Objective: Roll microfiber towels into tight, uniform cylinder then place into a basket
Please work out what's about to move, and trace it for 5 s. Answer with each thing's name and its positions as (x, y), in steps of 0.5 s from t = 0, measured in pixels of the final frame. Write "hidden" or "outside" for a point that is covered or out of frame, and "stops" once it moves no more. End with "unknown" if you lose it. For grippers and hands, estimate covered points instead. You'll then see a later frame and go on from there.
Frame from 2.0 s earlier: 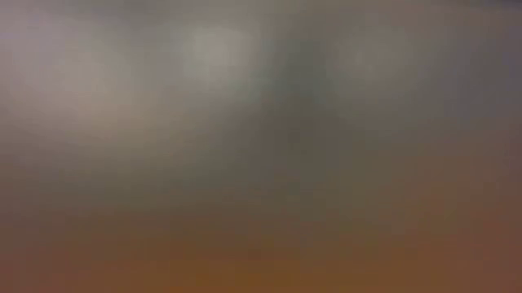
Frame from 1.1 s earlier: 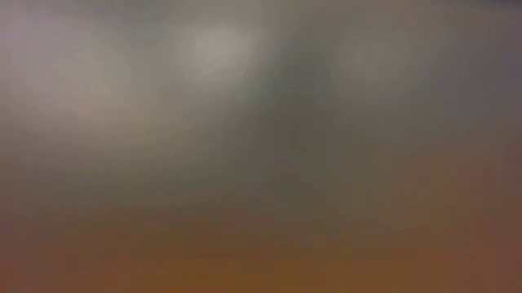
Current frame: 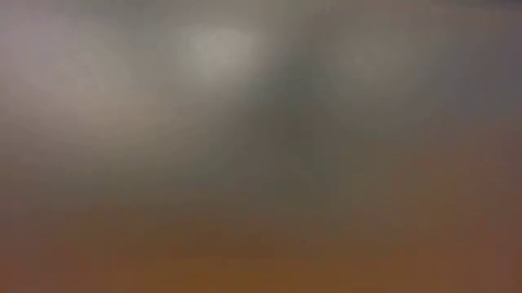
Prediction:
beige waffle-weave microfiber towel: hidden hidden hidden (351, 45) (283, 145) (258, 189) (267, 178) (272, 183) stops

